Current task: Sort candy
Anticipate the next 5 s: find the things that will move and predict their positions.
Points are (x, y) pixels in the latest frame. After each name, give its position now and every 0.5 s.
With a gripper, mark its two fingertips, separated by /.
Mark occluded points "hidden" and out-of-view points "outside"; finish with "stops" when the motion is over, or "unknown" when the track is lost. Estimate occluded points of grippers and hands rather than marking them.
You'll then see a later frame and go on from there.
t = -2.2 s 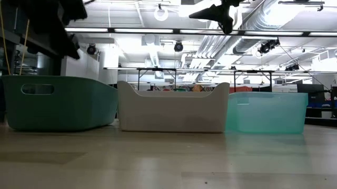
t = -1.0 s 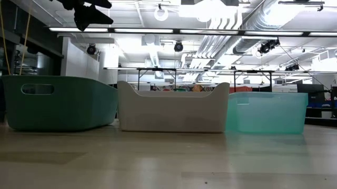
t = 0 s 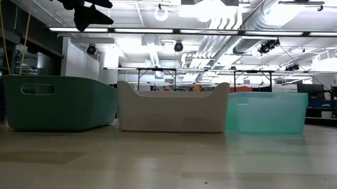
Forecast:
red candy packet: hidden hidden hidden hidden hidden (209, 1) (181, 1) (152, 0) (125, 12) (98, 31) (76, 47)
robot's left gripper: (113, 22)/(112, 8) (113, 22)/(112, 8) (113, 23)/(112, 8) (114, 16)/(113, 1) (115, 17)/(115, 4) (119, 2)/outside outside outside outside (113, 5)/(113, 4) (76, 57)/(75, 56)
robot's right gripper: outside outside outside outside outside outside outside outside outside outside outside/(171, 10)

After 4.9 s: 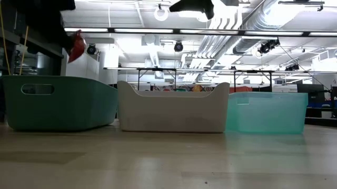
robot's left gripper: (75, 51)/(75, 51) (68, 53)/(64, 40) (98, 5)/outside (103, 41)/(106, 31) (103, 47)/(108, 40) (103, 48)/(108, 40) (98, 30)/(102, 22) (100, 30)/(102, 21) (123, 31)/(124, 18) (153, 11)/outside (165, 2)/outside
robot's right gripper: outside/(171, 10) outside/(173, 10) (196, 31)/(208, 37) (259, 99)/(274, 97) (273, 113)/(289, 113) (277, 123)/(288, 123) (281, 110)/(281, 109) (227, 61)/(227, 61) (192, 21)/(192, 21) (194, 0)/(194, 0) (195, 0)/(195, 0)

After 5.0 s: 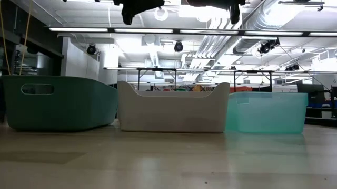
red candy packet: hidden hidden (168, 4) (115, 27) (61, 51) hidden hidden hidden hidden hidden hidden
robot's left gripper: (165, 2)/outside (164, 6)/outside (164, 3)/(165, 0) (134, 23)/(134, 23) (57, 54)/(57, 54) (64, 62)/(60, 54) outside outside outside outside outside
robot's right gripper: (195, 0)/(195, 0) (169, 5)/(169, 5) (167, 1)/(167, 2) (194, 2)/(200, 11) (208, 22)/(216, 31) (208, 21)/(215, 30) (208, 22)/(216, 30) (210, 25)/(218, 33) (210, 29)/(218, 36) (210, 29)/(218, 36) (207, 24)/(214, 33)

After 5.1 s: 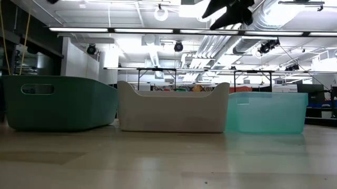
robot's left gripper: outside (87, 23)/(87, 23) (77, 55)/(76, 52) (96, 22)/(91, 3) outside (117, 11)/(116, 0) (119, 26)/(122, 23) (115, 38)/(122, 35) (114, 41)/(121, 39) stops
robot's right gripper: (203, 19)/(211, 29) (195, 1)/(201, 17) (195, 2)/(201, 17) outside/(201, 15) outside/(200, 3) (209, 35)/(221, 47) (230, 81)/(243, 82) (253, 111)/(266, 109) (253, 112)/(266, 111) (256, 120)/(270, 118) (259, 123)/(264, 122)

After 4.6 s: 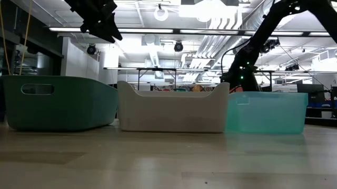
red candy packet: hidden hidden hidden hidden hidden (161, 10) (140, 2) (121, 9) (103, 21) (84, 43) hidden
robot's left gripper: (115, 42)/(121, 39) (115, 41)/(121, 39) (115, 41)/(121, 39) (117, 40)/(123, 38) (127, 32)/(131, 25) (143, 1)/outside outside outside (124, 5)/(124, 5) (71, 62)/(71, 62) (67, 75)/(63, 74)
robot's right gripper: (257, 121)/(270, 119) (262, 123)/(263, 122) (256, 117)/(256, 117) (231, 84)/(231, 84) (187, 48)/(187, 48) (182, 0)/(182, 0) outside outside outside outside/(181, 8) outside/(182, 11)

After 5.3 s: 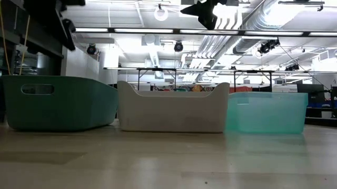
robot's left gripper: (74, 51)/(66, 43) outside outside outside outside (98, 24)/(98, 24) (99, 52)/(99, 52) (86, 65)/(82, 58) (120, 20)/(120, 9) (121, 18)/(123, 5) (121, 18)/(123, 5)
robot's right gripper: outside/(183, 12) outside/(183, 12) (187, 4)/(185, 23) (188, 15)/(188, 32) (188, 16)/(188, 33) (183, 5)/(184, 25) outside/(183, 7) outside outside/(202, 14) (220, 49)/(233, 58) (270, 100)/(286, 97)

